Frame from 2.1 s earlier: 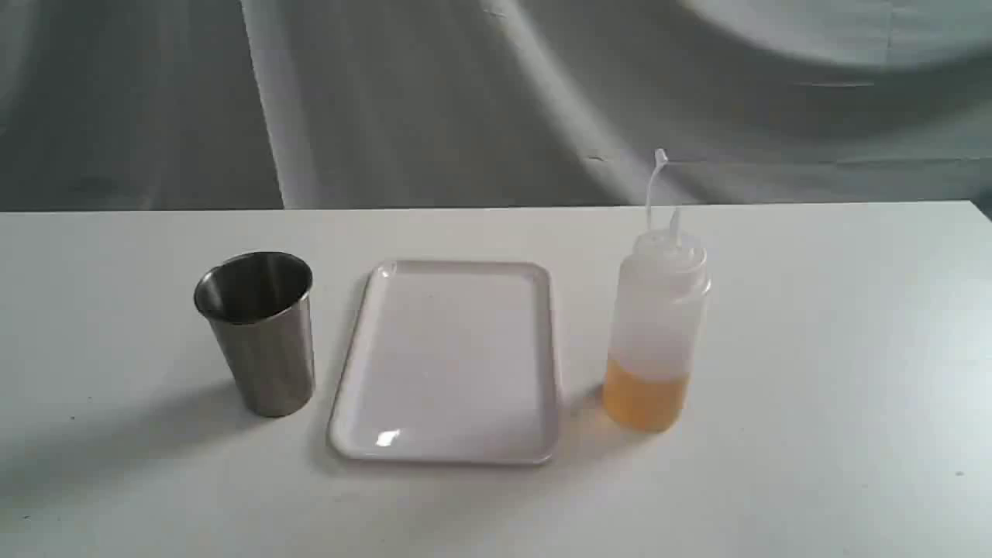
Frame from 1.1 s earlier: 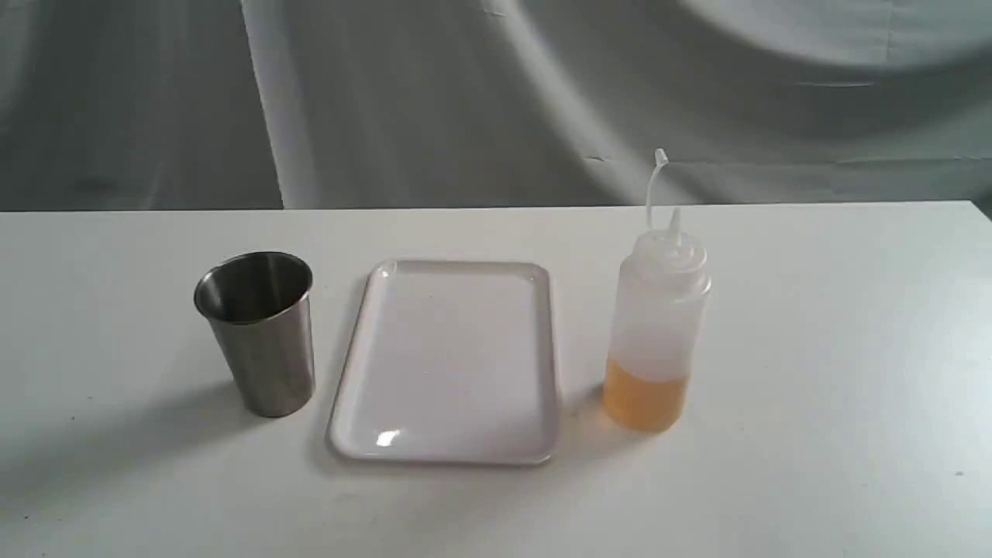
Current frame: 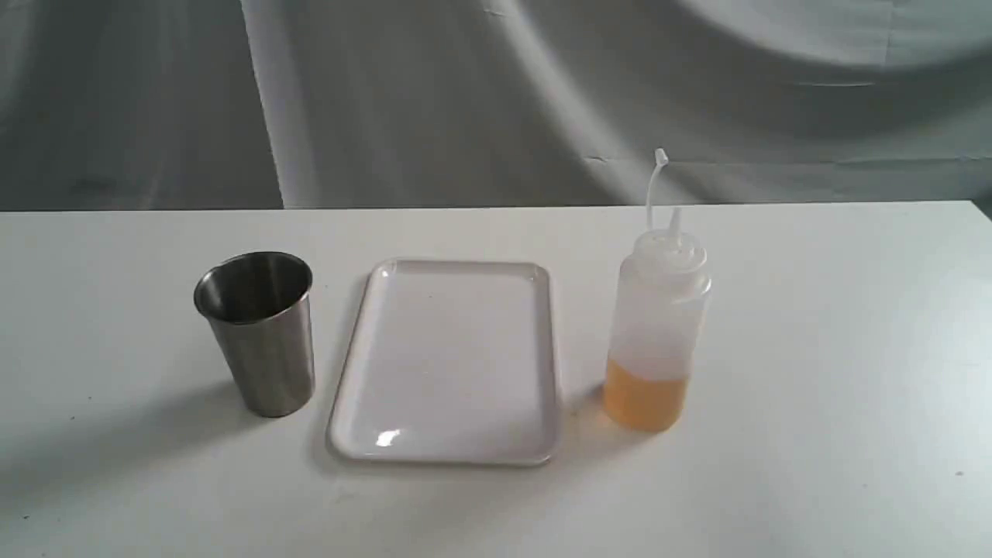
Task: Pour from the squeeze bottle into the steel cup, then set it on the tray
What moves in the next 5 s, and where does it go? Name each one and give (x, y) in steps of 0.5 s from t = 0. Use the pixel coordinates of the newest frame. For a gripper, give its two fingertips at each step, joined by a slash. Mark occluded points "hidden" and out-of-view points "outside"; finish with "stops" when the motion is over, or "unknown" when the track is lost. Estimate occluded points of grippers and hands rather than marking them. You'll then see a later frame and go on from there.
robot's right gripper: outside outside (784, 255)/(784, 255) (735, 332)/(735, 332) (697, 387)/(697, 387) (697, 384)/(706, 381) (650, 406)/(752, 372) (640, 391)/(742, 358) (616, 379)/(712, 352) (609, 357)/(705, 333) (609, 353)/(700, 332)

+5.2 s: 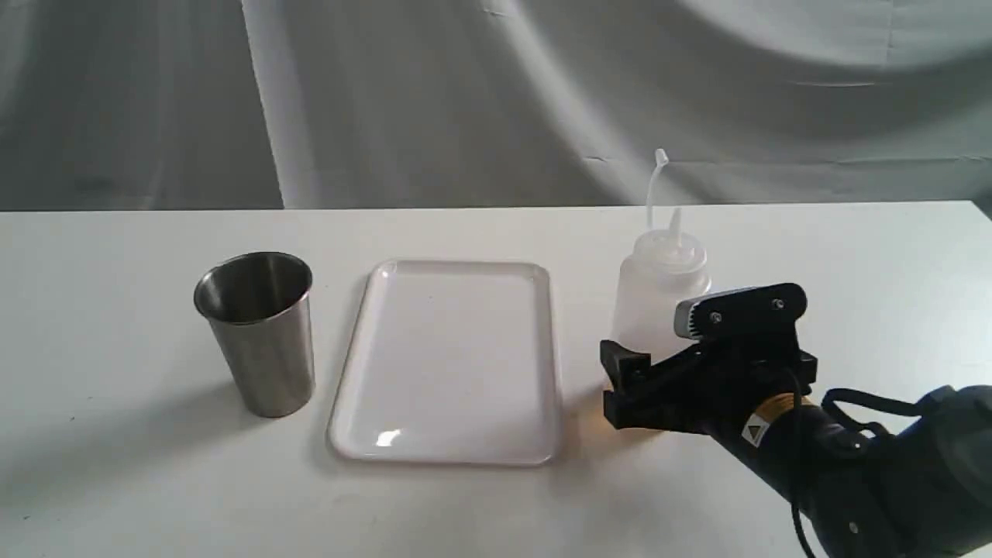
translucent squeeze bottle with amber liquid: (656, 325) (670, 281) (644, 144) (545, 109) (439, 118) (384, 164) (386, 184) (387, 205) (393, 227) (397, 237) (399, 234)
robot's right gripper: (614, 352)/(697, 333) (630, 316)/(705, 303) (611, 177)/(694, 151) (524, 88)/(605, 38) (413, 159)/(486, 110) (363, 209)/(428, 148) (385, 244)/(429, 171) (400, 245)/(437, 170) (408, 255)/(437, 178) (420, 270)/(438, 193) (423, 268)/(433, 189)

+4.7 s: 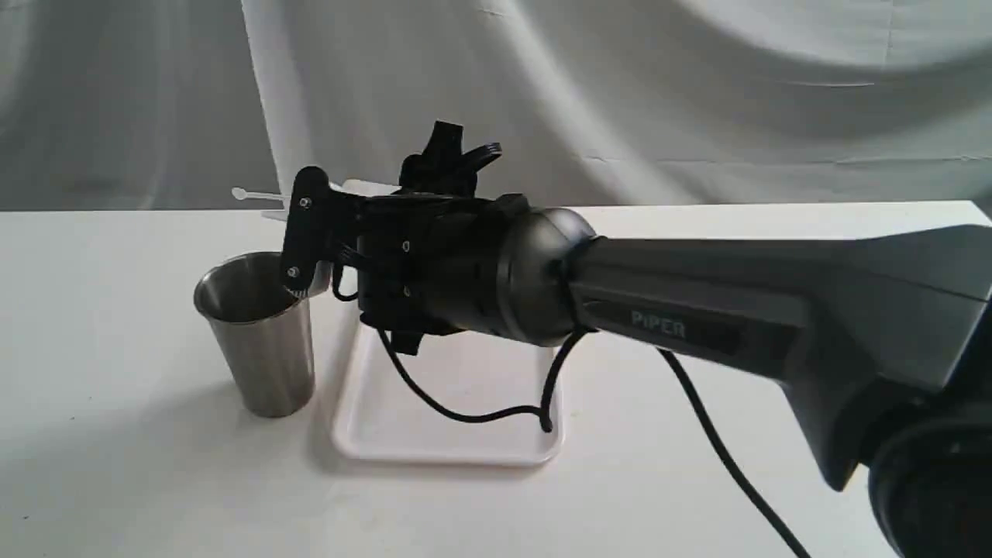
translucent squeeze bottle with amber liquid: (398, 237) (400, 233) (405, 216) (409, 193) (411, 162) (409, 142) (405, 131) stops
robot's right gripper: (421, 268)/(436, 190) (419, 265)/(424, 186) (430, 251)/(426, 171) (429, 228)/(413, 148) (434, 204)/(412, 125) (431, 178)/(401, 100) (425, 168)/(390, 91) (429, 166)/(389, 91) stops

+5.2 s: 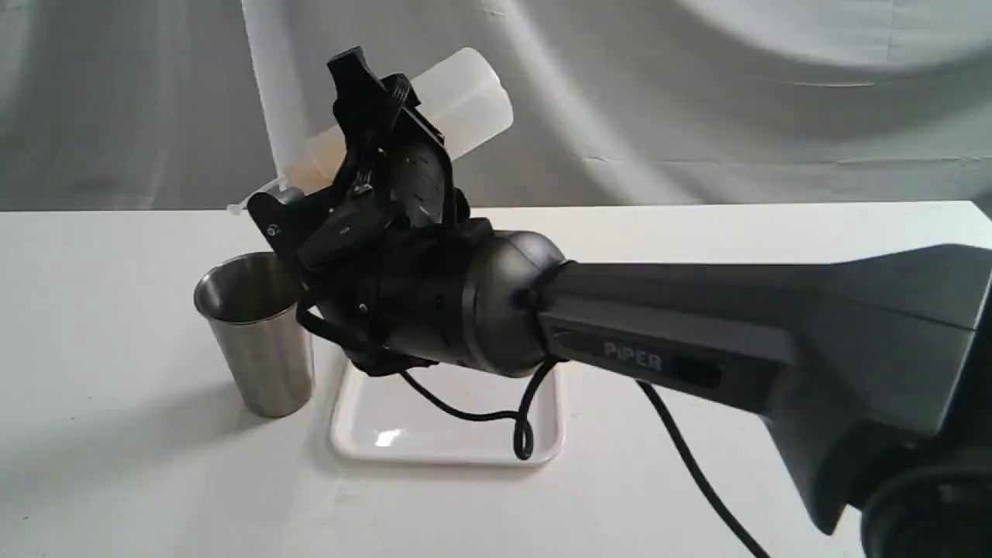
translucent squeeze bottle with amber liquid: (403, 126) (384, 175) (425, 152) (488, 121) (492, 162) (482, 220) (479, 258) (474, 250) (455, 258) (452, 287) (460, 285)
robot's right gripper: (428, 166)/(390, 91) (389, 215)/(411, 138) (381, 175)/(459, 137) (460, 149)/(538, 111) (471, 213)/(536, 165) (454, 278)/(513, 235) (457, 293)/(517, 257) (454, 289)/(514, 251) (428, 306)/(487, 267) (432, 315)/(492, 279) (439, 310)/(499, 278)

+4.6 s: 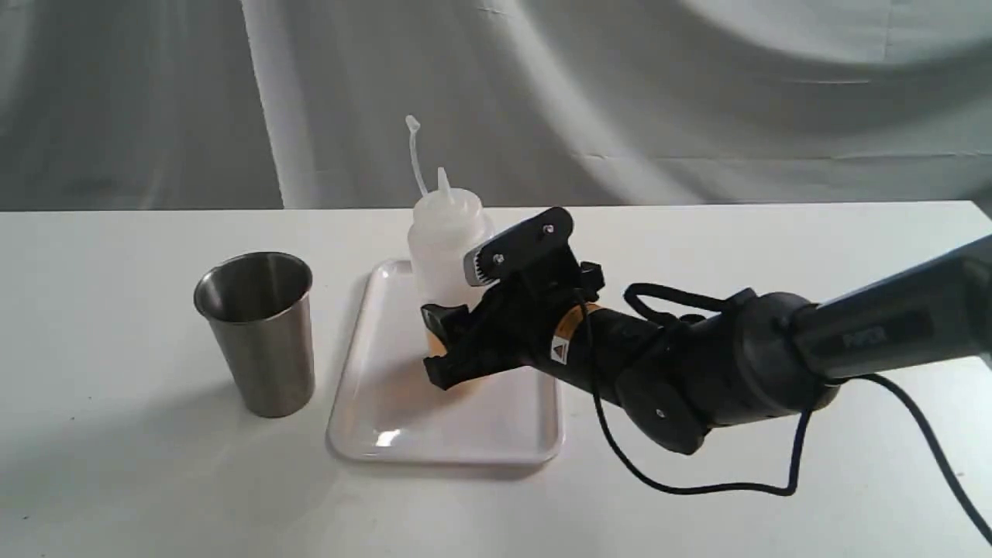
translucent squeeze bottle with amber liquid: (454, 285) (462, 285) (466, 290) (471, 294) stops
robot's right gripper: (434, 313)/(494, 278) (440, 312)/(501, 281) (436, 322)/(496, 290) (437, 324)/(498, 292) (421, 322)/(514, 277) (412, 245)/(514, 201) (476, 72)/(591, 44) (714, 67)/(719, 66) (878, 56)/(878, 56) outside outside

